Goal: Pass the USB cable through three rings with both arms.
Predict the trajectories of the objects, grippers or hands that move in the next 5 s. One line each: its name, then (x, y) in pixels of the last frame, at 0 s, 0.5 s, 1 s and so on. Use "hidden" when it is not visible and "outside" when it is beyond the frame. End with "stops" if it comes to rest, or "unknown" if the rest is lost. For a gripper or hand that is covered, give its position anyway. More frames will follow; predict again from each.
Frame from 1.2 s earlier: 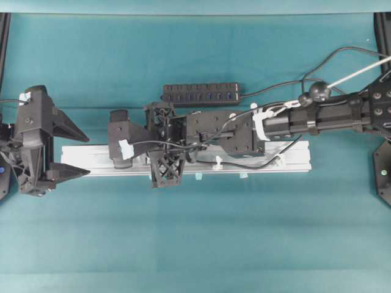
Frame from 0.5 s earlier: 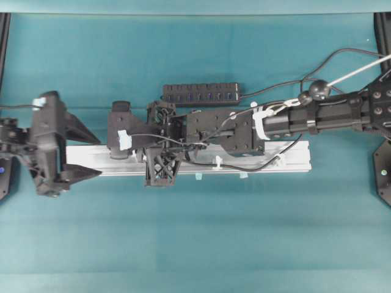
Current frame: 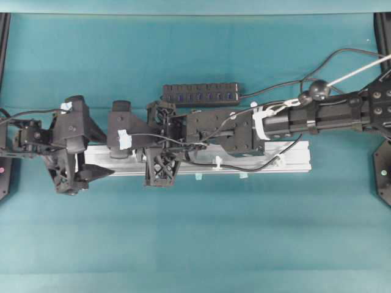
black USB cable: (246, 169) (246, 169) (246, 169) (246, 169) (245, 169) (243, 169) (234, 170) (223, 168) (217, 165) (214, 165) (213, 165)
robot's left gripper: (107, 155) (116, 154) (121, 155) (121, 153) (121, 152) (118, 152) (103, 152) (94, 147) (96, 145) (95, 141) (95, 141)
robot's right gripper: (141, 151) (140, 151) (140, 151) (140, 151) (140, 151) (149, 153) (153, 152) (155, 144) (191, 132) (196, 132) (195, 131)

